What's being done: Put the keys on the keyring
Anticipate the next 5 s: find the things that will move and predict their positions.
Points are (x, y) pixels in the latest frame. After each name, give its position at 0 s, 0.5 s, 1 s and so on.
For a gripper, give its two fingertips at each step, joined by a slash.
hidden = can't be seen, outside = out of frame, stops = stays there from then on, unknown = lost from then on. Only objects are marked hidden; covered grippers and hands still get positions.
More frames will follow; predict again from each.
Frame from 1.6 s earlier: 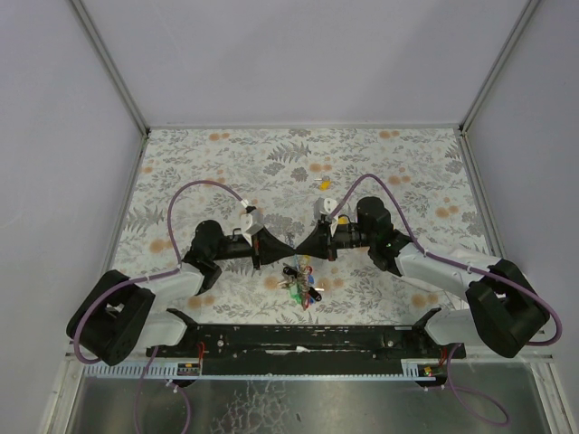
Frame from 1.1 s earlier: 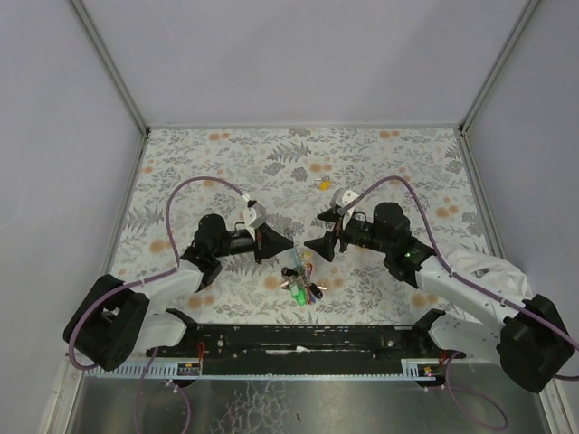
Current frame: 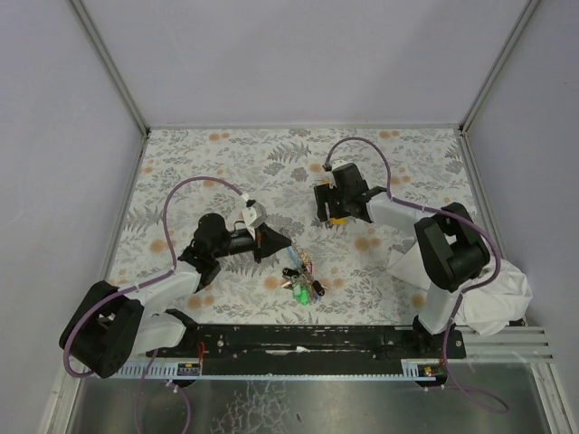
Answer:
key with yellow tag: (339, 220) hidden hidden hidden (333, 231) (333, 231) (340, 232) hidden (338, 250) hidden hidden
robot's right gripper: (319, 215)/(339, 210) (326, 220)/(336, 219) (331, 238)/(345, 236) (329, 222)/(342, 222) (330, 220)/(339, 221) (331, 221)/(334, 221) (336, 228)/(336, 228) (337, 243)/(337, 243) (330, 250)/(335, 247) (333, 255)/(341, 252) (334, 253)/(338, 252)

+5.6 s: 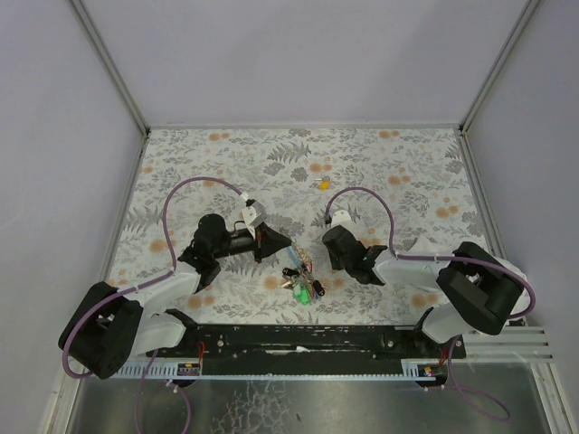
robot's left gripper: (292, 241)/(292, 241) (292, 241)/(292, 241) (291, 242)/(291, 242) (290, 244)/(290, 245) (293, 252)/(293, 252) stops
robot's right gripper: (335, 255)/(337, 254) (336, 252)/(336, 252) (329, 240)/(329, 240) (320, 249)/(320, 249) (309, 255)/(309, 255) (304, 253)/(304, 253) stops

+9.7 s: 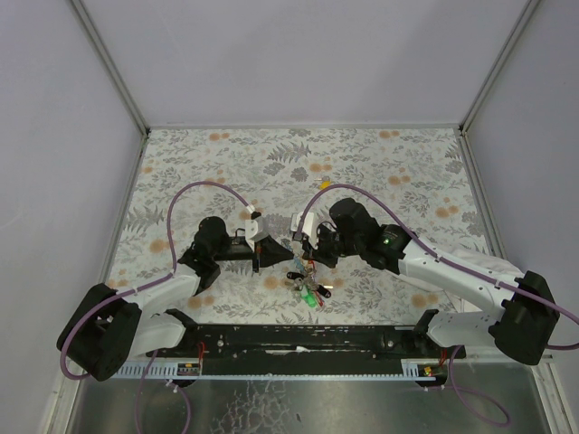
keyring with colourful tagged keys: (307, 278) (307, 278) (307, 278) (308, 278) (309, 278) (311, 279) (312, 279) (313, 279) (314, 277) (306, 264) (295, 239)
key with yellow tag: hidden hidden hidden hidden hidden hidden hidden hidden (296, 265) (290, 262) (285, 256)
robot's left gripper: (295, 256)/(295, 256) (295, 256)/(295, 257) (295, 257)/(295, 257) (295, 258)/(295, 258) (296, 259)/(296, 259) (297, 258)/(297, 258) (298, 256)/(298, 256) (298, 255)/(298, 255) (298, 257)/(298, 257) (296, 248)/(296, 249) (298, 215)/(298, 215)
robot's right gripper: (303, 256)/(303, 256) (303, 256)/(303, 256) (303, 256)/(303, 256) (303, 257)/(303, 257) (301, 258)/(301, 258) (301, 258)/(301, 258) (302, 255)/(302, 255) (303, 255)/(303, 254) (308, 261)/(309, 254) (315, 258)/(319, 246) (319, 254)/(326, 240)

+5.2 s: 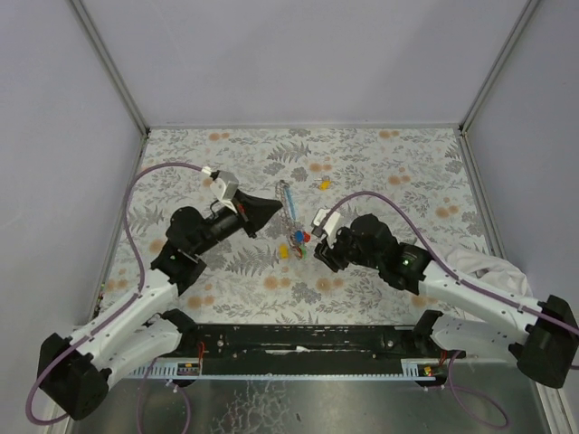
keyring with colourful tagged keys: (290, 222) (245, 222) (239, 243) (237, 238) (236, 246) (253, 240) (283, 254) (286, 262) (281, 267) stops
key with yellow tag: (283, 250) (283, 250) (283, 250) (283, 250) (283, 250) hidden (347, 260) (343, 261) (336, 261) (336, 261) hidden
robot's left gripper: (282, 202)/(282, 202) (243, 206)/(243, 206) (227, 215)/(227, 215) (226, 215)/(226, 215) (227, 216)/(228, 216) (257, 226)/(258, 226) (284, 235)/(285, 235) (285, 250)/(285, 250) (277, 242)/(277, 242) stops
robot's right gripper: (314, 255)/(321, 242) (299, 262)/(304, 250) (281, 252)/(286, 247) (280, 255)/(284, 251) (281, 255)/(281, 255) (305, 252)/(305, 252) (340, 258)/(340, 258) (337, 259)/(337, 259) (326, 256)/(327, 255) (321, 250)/(326, 245) (328, 262)/(333, 257)

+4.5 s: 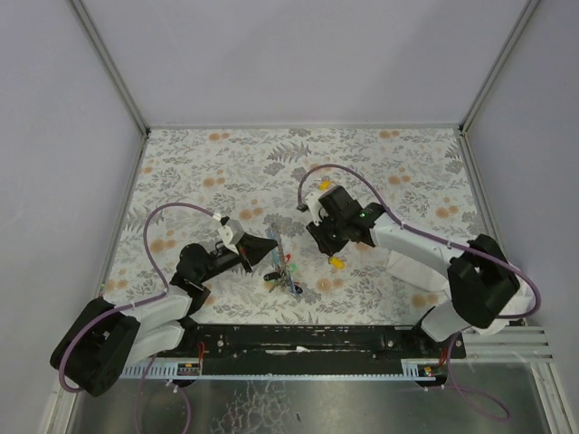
robot's right gripper: (321, 251)/(326, 245) (328, 261)/(332, 256) (327, 257)/(330, 254) (329, 257)/(330, 256) (328, 253)/(328, 253) (329, 253)/(329, 253) (328, 255)/(328, 255) (323, 254)/(326, 251) (329, 261)/(333, 258) (323, 255)/(327, 251) (323, 256)/(326, 253)

